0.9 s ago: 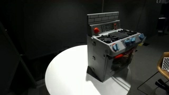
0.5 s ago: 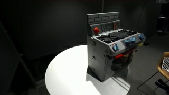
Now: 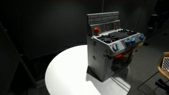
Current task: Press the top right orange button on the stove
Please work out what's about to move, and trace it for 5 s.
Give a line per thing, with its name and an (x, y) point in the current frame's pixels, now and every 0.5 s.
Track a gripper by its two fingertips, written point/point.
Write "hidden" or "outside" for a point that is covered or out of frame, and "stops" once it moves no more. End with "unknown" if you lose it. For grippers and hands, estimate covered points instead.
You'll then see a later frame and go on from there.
black robot gripper: (151, 32)/(159, 28) (138, 28)/(147, 25) (128, 26)/(137, 23) (121, 25)/(129, 23) (117, 25)/(125, 23) (115, 25)/(123, 24) (116, 25)/(123, 23) (119, 24)/(127, 22) (126, 24)/(135, 22) (135, 24)/(145, 22) (144, 22)/(154, 20)

